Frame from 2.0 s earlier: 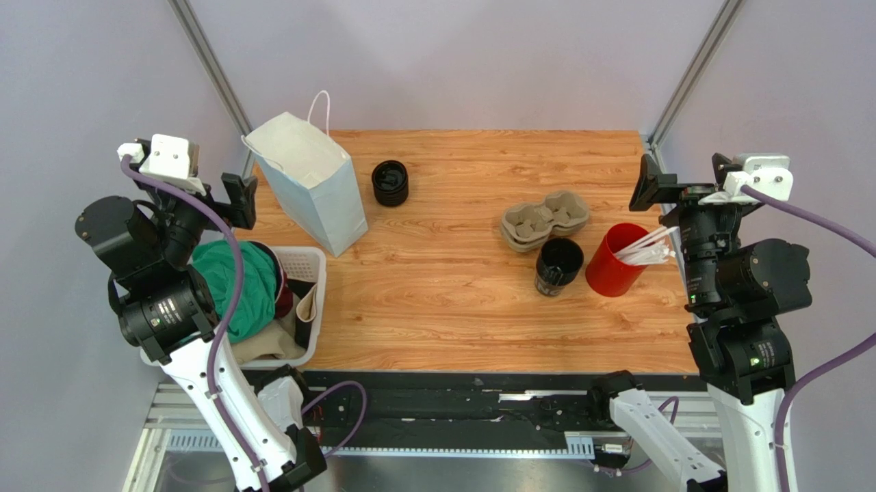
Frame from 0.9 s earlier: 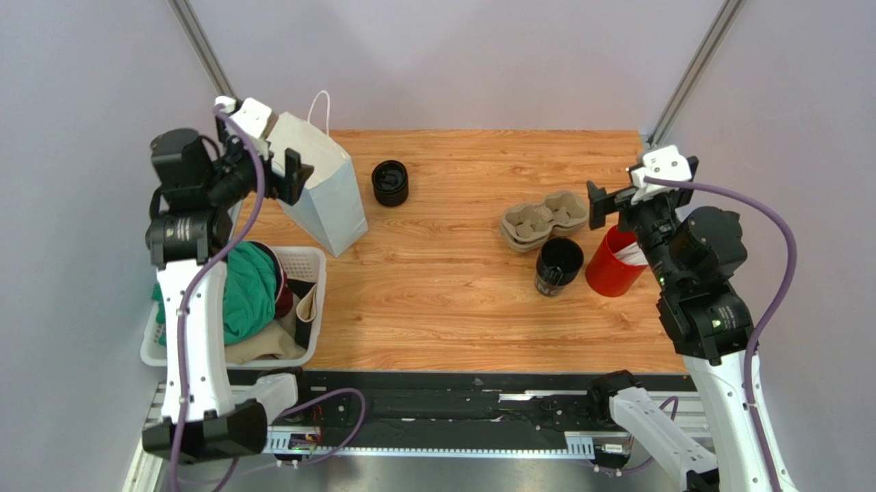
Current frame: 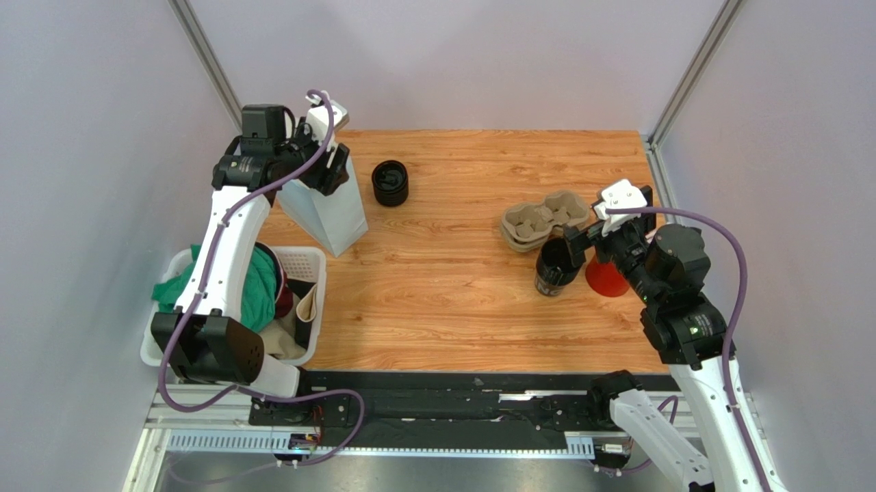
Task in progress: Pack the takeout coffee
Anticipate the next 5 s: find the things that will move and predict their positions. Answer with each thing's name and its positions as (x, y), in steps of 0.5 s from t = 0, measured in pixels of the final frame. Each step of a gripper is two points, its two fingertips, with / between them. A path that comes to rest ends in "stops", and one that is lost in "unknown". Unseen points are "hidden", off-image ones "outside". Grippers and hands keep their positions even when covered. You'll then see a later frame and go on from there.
light blue paper bag: (311, 184) (311, 184) (313, 189) (324, 195) (348, 212) (367, 234) (390, 247) (390, 254) stops
robot's left gripper: (328, 161)/(348, 177) (338, 178)/(344, 182) (355, 185)/(355, 185) (355, 186)/(355, 186) (359, 194)/(359, 194) (385, 242)/(385, 242) (402, 270)/(402, 270) (393, 275)/(396, 299) (386, 267)/(392, 307) (383, 261)/(391, 301) (383, 259)/(391, 299)
robot's right gripper: (563, 225)/(608, 199) (563, 227)/(608, 202) (563, 227)/(608, 201) (564, 225)/(610, 200) (557, 221)/(600, 197) (541, 190)/(579, 170) (536, 191)/(569, 175) (534, 212)/(561, 199) (538, 217)/(557, 208) (540, 220)/(555, 213) (544, 218)/(550, 215)

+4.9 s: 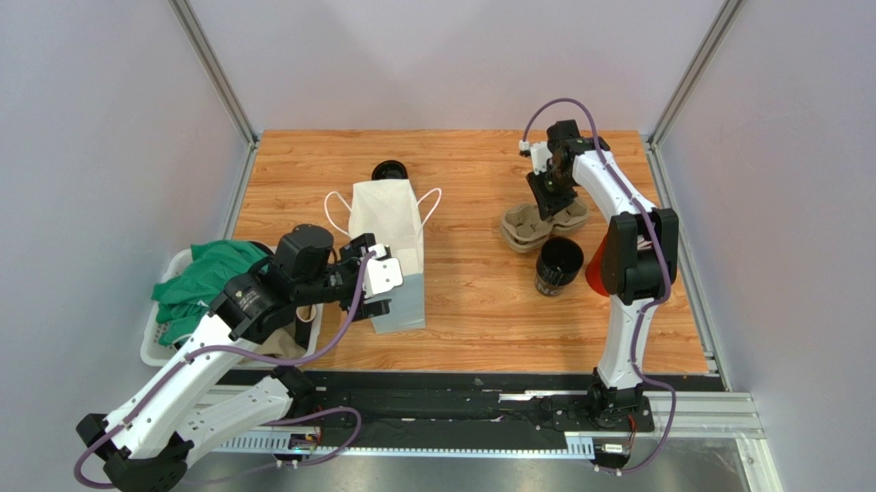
brown pulp cup carrier: (545, 219) (545, 212) (535, 206) (534, 218) (531, 224) (531, 224) (531, 224) (531, 218) (534, 195) (509, 147) (459, 136)
robot's left gripper: (383, 259)/(391, 299) (382, 258)/(391, 298) (382, 257)/(392, 297) (383, 256)/(392, 296) (383, 256)/(393, 296) (383, 256)/(393, 296) (381, 257)/(392, 297) (378, 254)/(388, 294) (360, 227)/(375, 271) (327, 186)/(357, 228) (314, 173)/(350, 204)
robot's right gripper: (544, 218)/(550, 215) (543, 211)/(549, 209) (532, 207)/(537, 204) (531, 220)/(536, 217) (521, 225)/(543, 214) (520, 229)/(542, 218) (524, 232)/(537, 226) (526, 226)/(534, 222) (528, 209)/(535, 204) (508, 147)/(514, 137) (459, 138)/(463, 126)

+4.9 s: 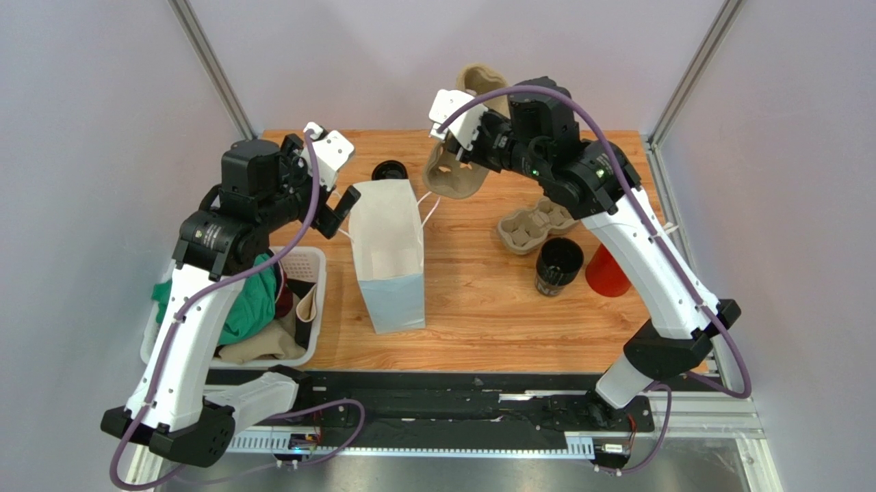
brown pulp cup carrier: (465, 133) (432, 149) (406, 165) (394, 186) (391, 209) (391, 227) (389, 239) (389, 244) (389, 247) (391, 252) (393, 257)
robot's left gripper: (314, 173)/(350, 205) (309, 174)/(340, 199) (321, 191)/(334, 202) (327, 202)/(335, 208) (330, 199)/(336, 204) (338, 184)/(341, 187) (349, 183)/(350, 184) (347, 197)/(350, 200) (343, 197)/(343, 197) (338, 196)/(338, 196) (336, 195)/(336, 195)
robot's right gripper: (467, 139)/(471, 128) (429, 151)/(432, 139) (405, 170)/(407, 159) (394, 187)/(395, 175) (390, 214)/(391, 203) (396, 238)/(396, 228) (389, 250)/(389, 240) (391, 256)/(391, 246) (392, 257)/(393, 248) (401, 264)/(402, 255) (406, 269)/(407, 260)

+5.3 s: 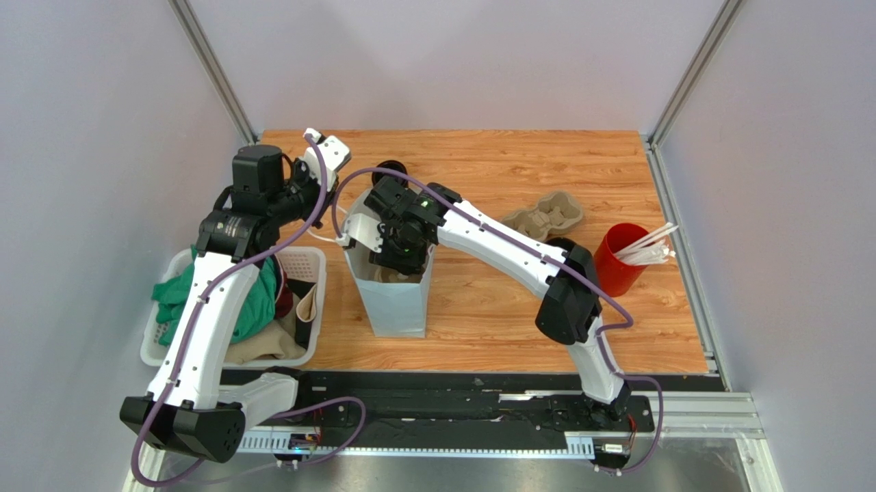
light blue paper bag: (390, 261) (392, 261) (394, 259) (394, 257) (394, 255) (394, 253) (419, 260) (459, 271) (467, 271) stops
brown pulp cup carrier: (394, 260) (397, 261) (399, 264) (400, 266) (401, 267) (400, 268) (422, 272) (457, 279) stops
robot's left gripper: (336, 195)/(336, 195) (334, 195)/(334, 195) (333, 195)/(333, 195) (338, 191)/(338, 191) (342, 190)/(342, 190) (343, 190)/(343, 190) (343, 187)/(348, 192) (340, 171)/(358, 188) (382, 183)/(400, 210) (393, 185)/(408, 214) (406, 199)/(417, 221)
robot's right gripper: (407, 271)/(408, 263) (409, 271)/(410, 262) (413, 273)/(415, 265) (419, 274)/(421, 266) (421, 273)/(423, 265) (417, 285)/(422, 252) (398, 245)/(407, 202) (402, 222)/(415, 176) (512, 188)/(537, 134) (532, 256)/(535, 205) (527, 248)/(527, 220)

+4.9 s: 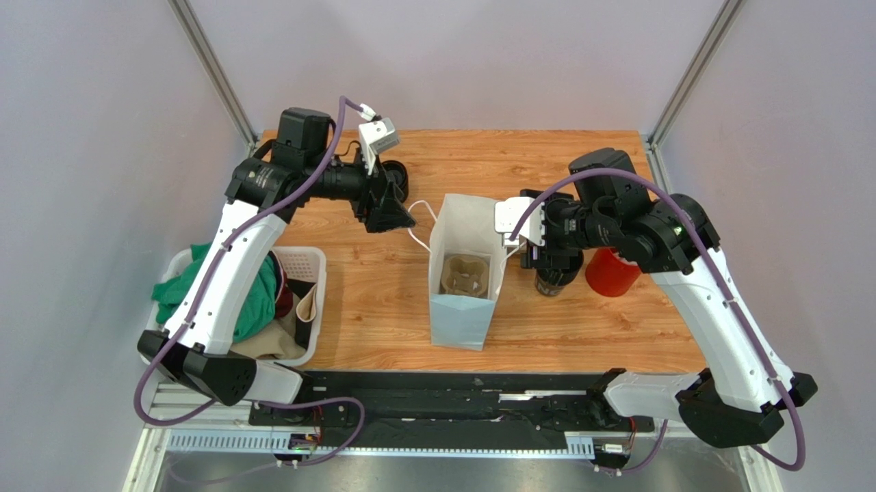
light blue paper bag: (467, 271) (463, 271) (456, 226) (452, 230) (434, 217) (434, 250) (426, 264) (421, 247) (411, 232) (386, 219) (372, 213)
brown pulp cup carrier: (464, 280) (463, 279) (455, 236) (451, 238) (425, 220) (428, 243) (417, 255) (411, 243) (400, 238) (391, 231) (382, 230)
robot's left gripper: (404, 197)/(416, 221) (417, 207)/(417, 207) (422, 156)/(422, 156) (422, 181)/(422, 181) (421, 143)/(421, 143) (432, 194)/(432, 194) (423, 203)/(423, 203) (417, 183)/(417, 183) (396, 165)/(396, 165) (368, 152)/(368, 152) (349, 139)/(349, 139)
robot's right gripper: (529, 251)/(529, 217) (523, 239)/(523, 239) (510, 202)/(510, 202) (499, 228)/(499, 228) (490, 241)/(490, 241) (494, 324)/(494, 324) (497, 333)/(497, 333) (484, 297)/(485, 281) (475, 269)/(484, 225) (478, 238)/(497, 192) (482, 224)/(507, 179)

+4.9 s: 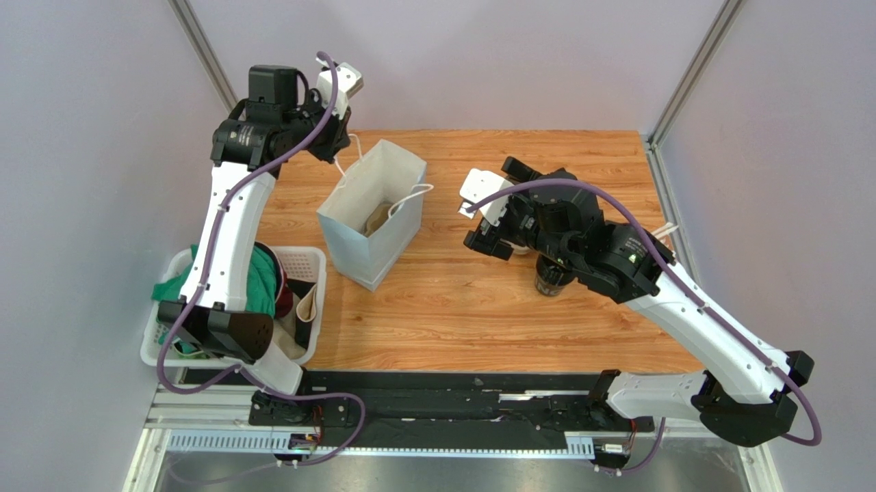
light blue paper bag: (372, 213) (365, 208) (354, 199) (345, 196) (332, 189) (313, 178) (304, 172) stops
robot's left gripper: (350, 141)/(350, 141) (336, 126)/(336, 126) (321, 119)/(321, 119) (303, 113)/(303, 113) (289, 108)/(289, 108) (264, 101)/(264, 101) (233, 90)/(270, 97) (227, 85)/(271, 94) (283, 156)/(319, 177) (290, 193)/(324, 216) (292, 204)/(326, 227)
robot's right gripper: (482, 226)/(507, 180) (487, 219)/(515, 175) (491, 209)/(522, 166) (497, 198)/(531, 158) (501, 192)/(537, 153) (507, 184)/(545, 148) (520, 182)/(560, 151) (543, 207)/(580, 177) (549, 254)/(575, 227) (541, 268)/(551, 256) (540, 264)/(547, 255)

